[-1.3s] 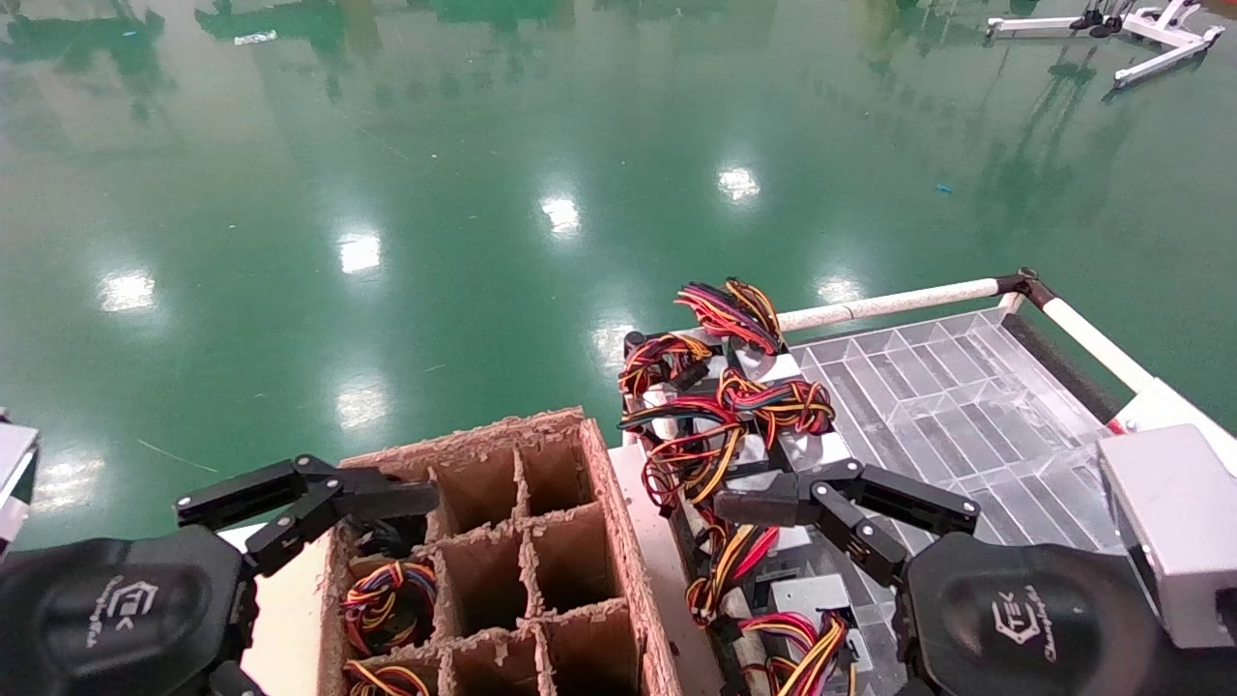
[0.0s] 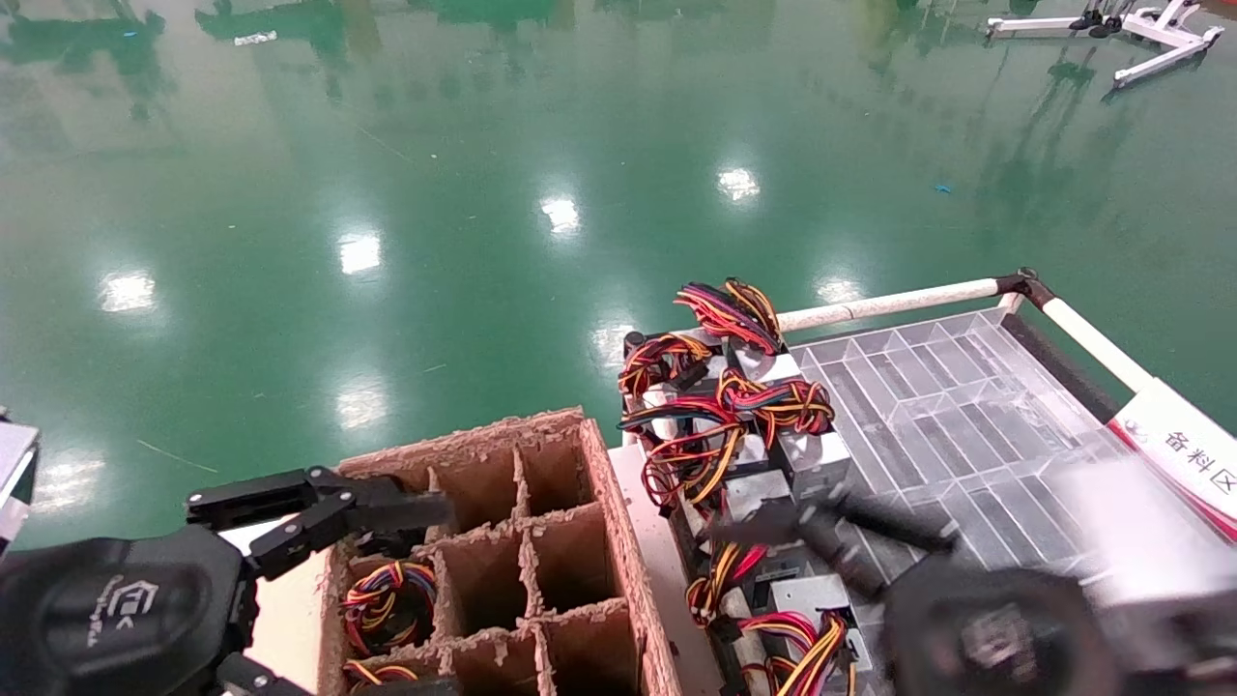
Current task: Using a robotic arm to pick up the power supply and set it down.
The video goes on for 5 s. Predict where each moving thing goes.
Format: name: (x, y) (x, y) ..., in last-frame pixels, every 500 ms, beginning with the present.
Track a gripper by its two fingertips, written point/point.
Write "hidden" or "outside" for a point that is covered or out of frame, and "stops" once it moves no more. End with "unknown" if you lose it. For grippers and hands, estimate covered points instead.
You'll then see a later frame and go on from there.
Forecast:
gray power supply with colored cables: hidden hidden hidden hidden hidden hidden (615, 684) (722, 608) (829, 531) (911, 473) (895, 488)
robot's left gripper: (443, 691)/(445, 501) (465, 642)/(464, 531) (474, 599)/(473, 565) (474, 588)/(474, 575) (472, 610)/(471, 555) (457, 663)/(457, 518) outside/(441, 497) outside/(436, 492) stops
robot's right gripper: outside/(706, 590) outside outside outside outside outside (640, 670)/(639, 662) (711, 436)/(710, 428) (876, 314)/(876, 308) (918, 385)/(918, 379) (880, 427)/(879, 422)

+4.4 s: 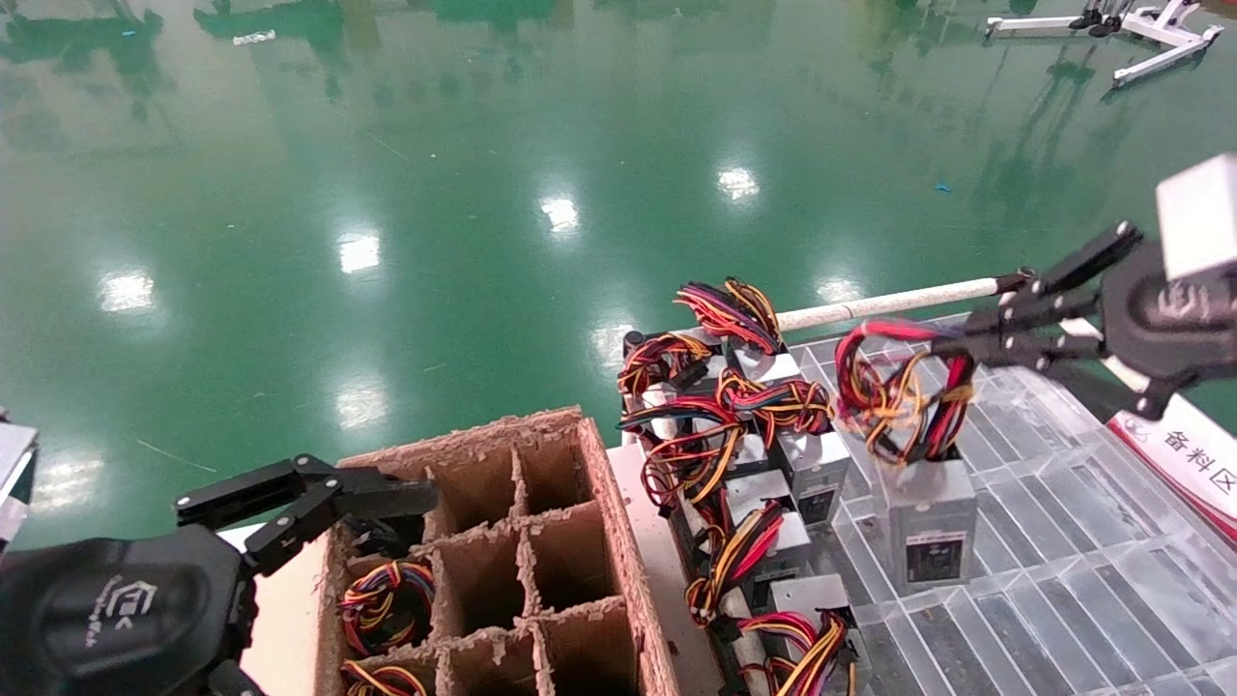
gray power supply with colored cables: (914, 470) (898, 485) (883, 500) (877, 502) (874, 501) (874, 503) (871, 513) (856, 525) (847, 534) stops
robot's right gripper: (923, 369)/(923, 363) (884, 424)/(884, 419) (890, 422)/(890, 417) (880, 405)/(880, 400) (875, 411)/(875, 406) (910, 425)/(910, 421) (924, 444)/(924, 439) (901, 460)/(901, 455) (896, 469)/(896, 449) (824, 510)/(826, 451) (765, 556)/(771, 460)

